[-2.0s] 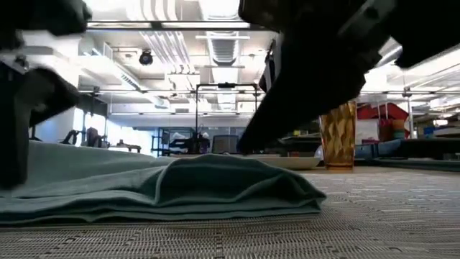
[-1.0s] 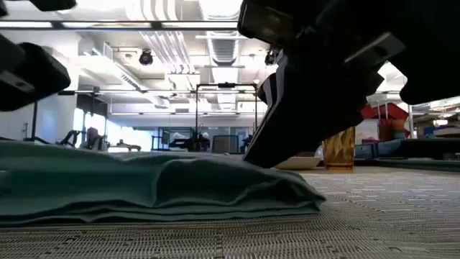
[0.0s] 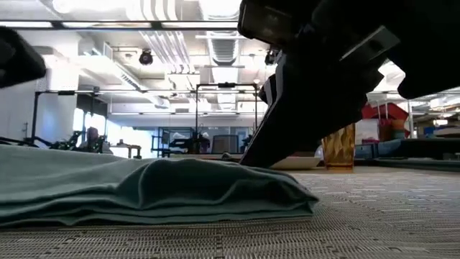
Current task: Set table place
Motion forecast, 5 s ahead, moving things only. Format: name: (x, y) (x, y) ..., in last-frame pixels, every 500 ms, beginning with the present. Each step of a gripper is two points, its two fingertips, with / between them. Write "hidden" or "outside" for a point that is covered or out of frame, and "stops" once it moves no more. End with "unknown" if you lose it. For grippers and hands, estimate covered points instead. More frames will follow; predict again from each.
teal cloth napkin: (135, 190) (135, 190) (135, 190) (135, 190) (137, 189) (120, 182) (106, 172) (96, 176) (85, 189) (87, 193) (89, 197)
left gripper: (0, 169)/(0, 165) (18, 70)/(66, 96) (149, 141)/(154, 138) (128, 183)/(138, 180) (134, 189)/(142, 185) (132, 181)/(139, 178) (139, 165)/(144, 161) (131, 168)/(135, 165) (94, 180)/(99, 176) (61, 169)/(69, 165) (29, 159)/(39, 155)
right gripper: (243, 171)/(237, 165) (243, 91)/(239, 66) (362, 127)/(333, 132) (378, 189)/(352, 183) (371, 189)/(349, 182) (371, 193)/(354, 187) (376, 197)/(359, 190) (384, 198)/(367, 192) (397, 192)/(380, 187) (413, 158)/(395, 155) (428, 123)/(410, 124)

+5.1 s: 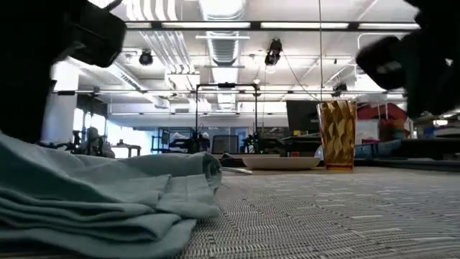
teal cloth napkin: (89, 198) (90, 197) (91, 194) (82, 197) (85, 198) (86, 198) (91, 197) (104, 195) (119, 193) (127, 192) (134, 191)
grey woven placemat: (246, 217) (263, 209) (309, 189) (252, 217) (253, 217) (254, 217) (258, 216) (266, 216) (275, 215) (279, 215) (281, 215)
left gripper: (23, 157)/(33, 153) (0, 168)/(0, 164) (0, 183)/(0, 180) (0, 160)/(0, 157) (32, 133)/(36, 130) (93, 122)/(103, 119) (106, 156)/(114, 152) (103, 172)/(111, 169) (100, 173)/(108, 170) stops
right gripper: (431, 117)/(413, 118) (459, 177)/(459, 173) (459, 198)/(456, 194) (459, 207)/(447, 201) (404, 169)/(393, 163) (236, 132)/(228, 125) (174, 173)/(164, 167) (193, 188)/(182, 183) (201, 190)/(192, 185) (143, 166)/(134, 159) (67, 135)/(60, 127)

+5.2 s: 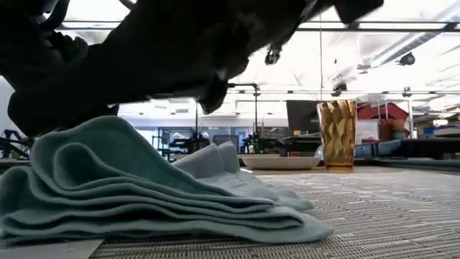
teal cloth napkin: (137, 191) (146, 208) (149, 211) (149, 208) (152, 210) (155, 211) (151, 212) (149, 211) (149, 188) (151, 186) (155, 209)
left gripper: (99, 173)/(108, 170) (103, 174)/(111, 171) (119, 171)/(126, 169) (136, 155)/(144, 149) (152, 133)/(161, 122) (179, 130)/(190, 117) (212, 165)/(223, 157) (211, 178)/(220, 172) (211, 166)/(218, 161) (195, 127)/(202, 117) (133, 128)/(143, 117)
right gripper: (32, 121)/(25, 112) (15, 173)/(12, 161) (17, 151)/(12, 139) (79, 128)/(72, 118) (160, 126)/(154, 117) (224, 130)/(218, 120) (221, 169)/(214, 159) (210, 199)/(203, 191) (223, 189)/(215, 182) (272, 131)/(263, 127) (368, 119)/(359, 116)

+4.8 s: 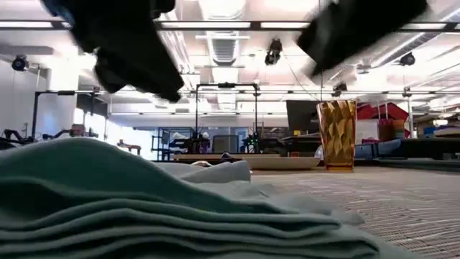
teal cloth napkin: (155, 209) (155, 209) (134, 203) (113, 198) (104, 196) stops
grey woven placemat: (287, 217) (287, 217) (276, 216) (265, 215) (260, 215) stops
metal fork: hidden hidden hidden hidden hidden hidden hidden (54, 147) (103, 128) (141, 135) (149, 167)
left gripper: (175, 102)/(183, 86) (85, 157)/(98, 153) (64, 166)/(76, 163) (43, 176)/(53, 174) (22, 174)/(28, 170) (0, 164)/(0, 158) (2, 176)/(10, 172) (21, 162)/(30, 159) (87, 134)/(98, 128) (132, 142)/(143, 137) (145, 176)/(156, 173)
right gripper: (316, 75)/(308, 72) (428, 169)/(417, 165) (409, 178)/(399, 174) (390, 187)/(380, 182) (376, 184)/(367, 179) (365, 174)/(357, 169) (361, 172)/(354, 167) (350, 168)/(344, 162) (342, 162)/(336, 156) (344, 165)/(338, 160) (352, 173)/(346, 168)

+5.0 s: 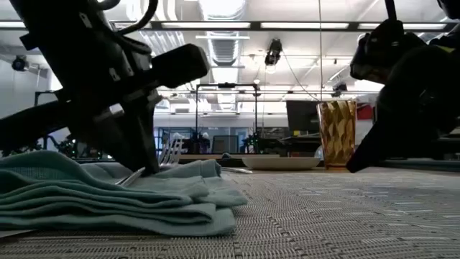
teal cloth napkin: (104, 196) (104, 196) (104, 196) (104, 196) (104, 196) (103, 196) (99, 195) (95, 195) (89, 194) (75, 190) (72, 189)
grey woven placemat: (260, 215) (260, 215) (260, 215) (260, 215) (260, 215) (260, 215) (257, 215) (254, 215) (250, 215) (241, 215) (239, 214)
metal fork: (149, 167) (145, 173) (145, 173) (145, 173) (145, 173) (145, 173) (141, 174) (138, 174) (130, 174) (106, 173) (101, 173)
left gripper: (145, 176)/(156, 173) (134, 170)/(168, 161) (130, 109)/(161, 94) (117, 102)/(138, 89) (123, 123)/(141, 101) (130, 124)/(144, 105) (123, 141)/(135, 127) (117, 158)/(126, 150) (108, 171)/(115, 168) (93, 171)/(99, 168) (115, 123)/(122, 117)
right gripper: (352, 173)/(346, 168) (352, 171)/(346, 165) (344, 161)/(339, 156) (323, 127)/(316, 118) (316, 108)/(311, 102) (302, 116)/(294, 108) (339, 141)/(326, 135) (377, 167)/(357, 161) (401, 186)/(377, 181) (372, 179)/(356, 178) (310, 122)/(302, 120)

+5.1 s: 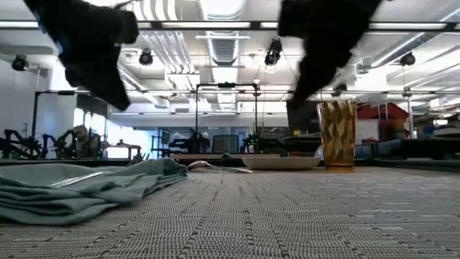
metal spoon: (216, 168) (216, 168) (216, 168) (219, 153) (225, 117) (317, 108) (382, 114) (391, 97) (392, 70) (395, 66) (395, 78)
left gripper: (122, 111)/(129, 104) (122, 109)/(129, 102) (122, 107)/(129, 100) (122, 106)/(129, 99) (122, 106)/(129, 99) (130, 100)/(137, 90) (165, 82)/(171, 68) (260, 78)/(266, 67) (330, 81)/(339, 70) (350, 85)/(362, 72) (348, 94)/(362, 81)
right gripper: (296, 108)/(290, 106) (267, 132)/(259, 131) (238, 157)/(229, 156) (225, 157)/(216, 156) (235, 122)/(229, 119) (338, 111)/(331, 108) (411, 121)/(402, 117) (425, 109)/(415, 103) (433, 89)/(418, 79) (446, 84)/(422, 72) (453, 85)/(420, 76)

